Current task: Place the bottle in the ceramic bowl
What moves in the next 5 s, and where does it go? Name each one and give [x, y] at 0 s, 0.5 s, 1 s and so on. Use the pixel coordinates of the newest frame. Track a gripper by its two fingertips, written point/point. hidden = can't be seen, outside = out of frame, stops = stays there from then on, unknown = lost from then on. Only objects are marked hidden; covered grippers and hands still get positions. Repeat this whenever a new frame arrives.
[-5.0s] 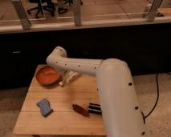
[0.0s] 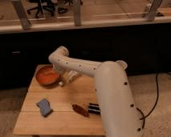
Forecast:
clear plastic bottle with white cap: [71, 77] [71, 77] [71, 76] [70, 75] [69, 74] [69, 74] [68, 73] stops
robot's right gripper: [66, 81]/[54, 73] [66, 81]/[54, 73] [67, 82]/[55, 73] [67, 83]/[56, 74] [66, 81]/[57, 73] [64, 79]/[57, 73] [59, 76]/[57, 74] [60, 76]/[55, 72] [61, 77]/[53, 71] [62, 77]/[53, 70] [65, 78]/[54, 68]

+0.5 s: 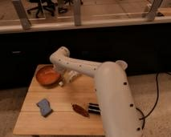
clear plastic bottle with white cap: [71, 77] [71, 76] [70, 75] [69, 74] [69, 74] [68, 73] stops
robot's right gripper: [66, 81]/[54, 73] [67, 82]/[55, 73] [67, 83]/[56, 74] [66, 81]/[57, 73] [64, 79]/[57, 73] [59, 76]/[57, 74] [60, 76]/[55, 72] [61, 77]/[53, 71] [62, 77]/[53, 70] [65, 78]/[54, 68] [67, 78]/[57, 68]

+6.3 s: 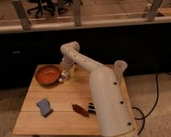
clear plastic bottle with white cap: [68, 72] [68, 72] [67, 71] [67, 71] [67, 71] [69, 71] [69, 71] [69, 69] [70, 67] [70, 64] [70, 63]
robot's right gripper: [71, 78]/[61, 69] [71, 78]/[60, 69] [69, 79]/[59, 71] [66, 77]/[61, 74] [64, 75]/[63, 75] [66, 75]/[65, 74] [67, 74]/[66, 74] [66, 73]/[66, 72] [67, 71]/[66, 70] [67, 69]/[66, 68] [67, 67]/[66, 67]

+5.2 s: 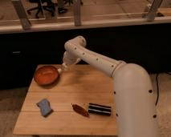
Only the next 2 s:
clear plastic bottle with white cap: [69, 62] [65, 61] [59, 59] [51, 60] [44, 61]
robot's right gripper: [66, 67]/[66, 66] [62, 65]/[61, 65] [56, 64]/[56, 63] [49, 64]/[49, 63] [41, 65]/[41, 64]

